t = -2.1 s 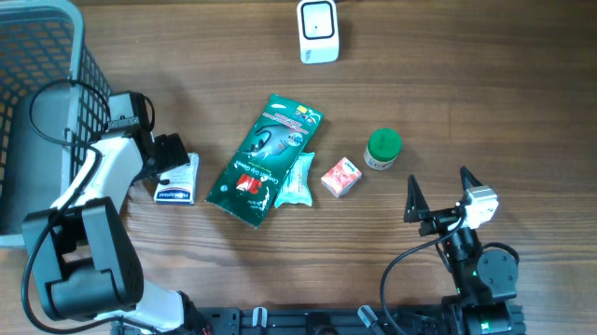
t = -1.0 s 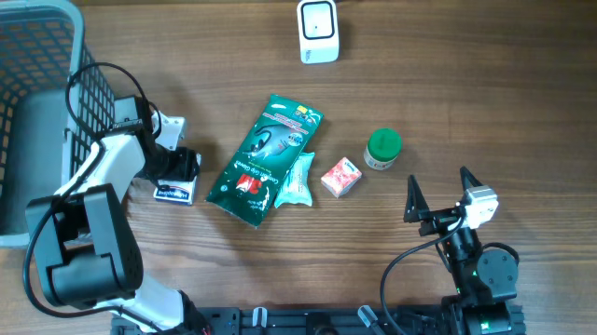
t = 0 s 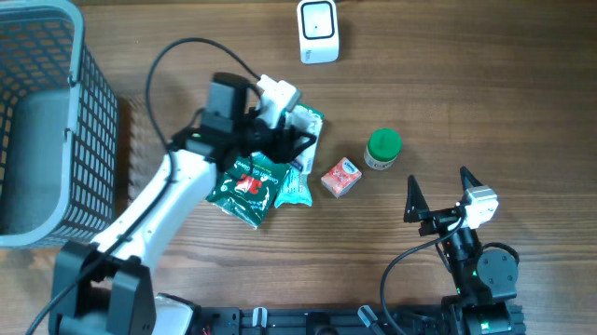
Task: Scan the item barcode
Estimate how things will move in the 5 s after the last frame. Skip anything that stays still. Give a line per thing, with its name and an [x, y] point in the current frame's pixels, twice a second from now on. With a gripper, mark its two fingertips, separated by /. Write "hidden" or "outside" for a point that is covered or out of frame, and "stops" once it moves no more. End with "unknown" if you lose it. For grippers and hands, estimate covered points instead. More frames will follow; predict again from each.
white and blue Hansaplast packet: [301, 140] [340, 153] stops
robot's left gripper: [295, 126]/[313, 139] [325, 135]/[361, 150] [137, 32]/[229, 68] [2, 127]/[116, 121] outside outside outside/[44, 263] [157, 171]/[210, 178] [166, 176]/[216, 183] stops
robot's right gripper: [412, 176]/[460, 168] [412, 176]/[460, 168] [412, 176]/[460, 168] [412, 176]/[460, 168] [409, 177]/[451, 170] [369, 226]/[372, 216] [392, 229]/[418, 234] [410, 191]/[453, 204] [395, 157]/[427, 196] [383, 120]/[415, 152] [371, 125]/[410, 147]

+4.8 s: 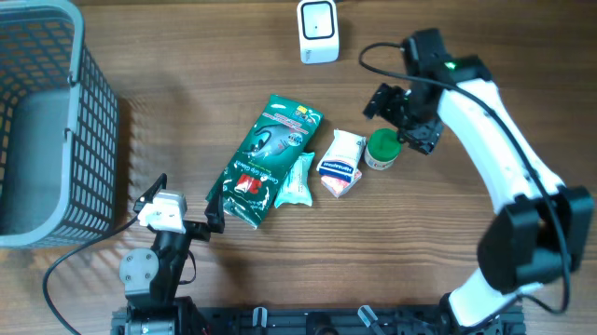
small jar with green lid: [382, 149] [382, 149] [382, 148] [382, 146] [354, 181] [332, 215] [324, 224] [309, 244] [314, 247] [309, 234] [304, 226]
robot's right gripper: [371, 117]/[409, 143] [370, 133]/[410, 152] [365, 146]/[396, 165] [364, 144]/[394, 157] [327, 161]/[361, 171] [314, 213]/[354, 216] [311, 195]/[347, 198] [291, 215]/[338, 223] [270, 237]/[308, 259] [290, 238]/[317, 256] [286, 222]/[314, 238]

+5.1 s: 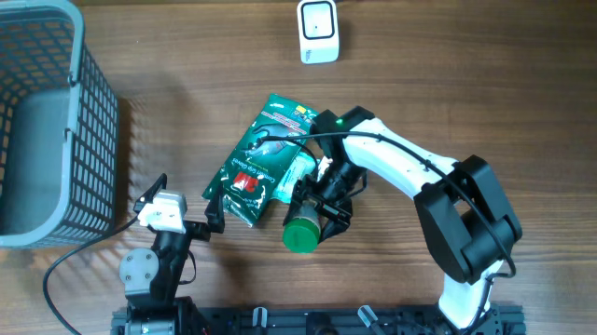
small jar with green lid: [303, 230] [318, 255] [321, 261] [321, 261] [319, 261] [318, 258] [320, 248] [316, 232] [314, 231] [317, 232] [325, 225]
robot's right gripper: [287, 226]/[316, 242] [307, 225]/[346, 249] [343, 195]/[394, 212] [310, 229]/[356, 245] [293, 248]/[340, 259] [294, 262]/[338, 275] [299, 261]/[329, 272] [298, 236]/[334, 231] [292, 230]/[337, 238] [303, 222]/[326, 248] [308, 227]/[342, 222]

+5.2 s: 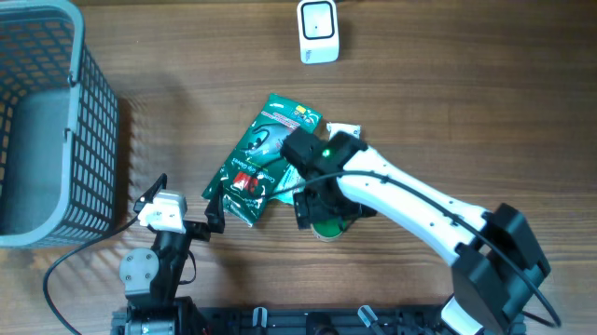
small jar with green lid: [327, 222] [327, 222] [325, 222] [318, 222] hidden hidden hidden hidden hidden [502, 135] [502, 135]
robot's right gripper: [309, 222]/[355, 214] [310, 202]/[348, 230] [308, 211]/[343, 236] [311, 223]/[337, 235] [305, 217]/[330, 228] [313, 96]/[341, 97] [311, 22]/[338, 19] [403, 17]/[429, 28] [490, 115]/[488, 140] [495, 118]/[487, 156] [429, 88]/[451, 115]

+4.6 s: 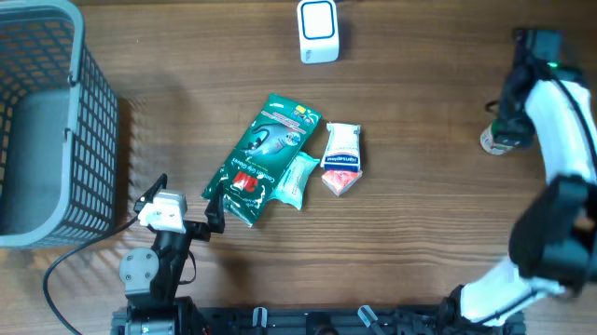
white and blue Hansaplast packet: [341, 148] [341, 148] [341, 148] [341, 148] [341, 148] [350, 147] [357, 122] [339, 76] [320, 49] [320, 27] [323, 31]
small jar with green lid: [502, 135] [502, 135] hidden [548, 138] stops
robot's right gripper: [519, 96]/[511, 140] [441, 109]/[458, 126] [522, 145]/[534, 166] [351, 137]/[388, 156] [330, 127]/[371, 128] [333, 135]/[364, 132] [384, 108]/[404, 101] [306, 37]/[314, 26] [302, 24]/[306, 11] outside [306, 0]/outside

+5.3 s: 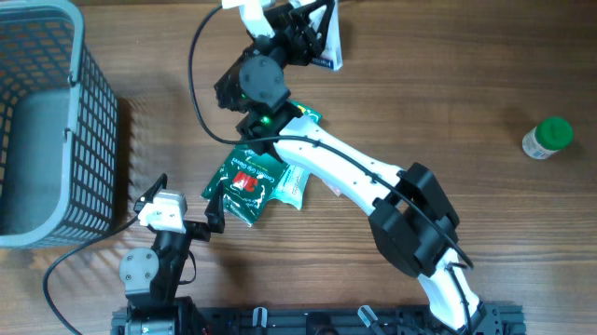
white and blue Hansaplast packet: [325, 39] [320, 96] [319, 107] [319, 107] [319, 107] [331, 88] [357, 48] [322, 63] hidden [345, 26] [392, 31]
robot's right gripper: [303, 2]/[330, 1] [329, 0]/[367, 2] [437, 59]/[473, 30] [329, 95]/[358, 91] [310, 122]/[336, 111] [327, 112]/[341, 105] [352, 58]/[364, 46] [292, 69]/[307, 57] [289, 29]/[296, 32] [305, 49]/[312, 54] [481, 75]/[496, 84]

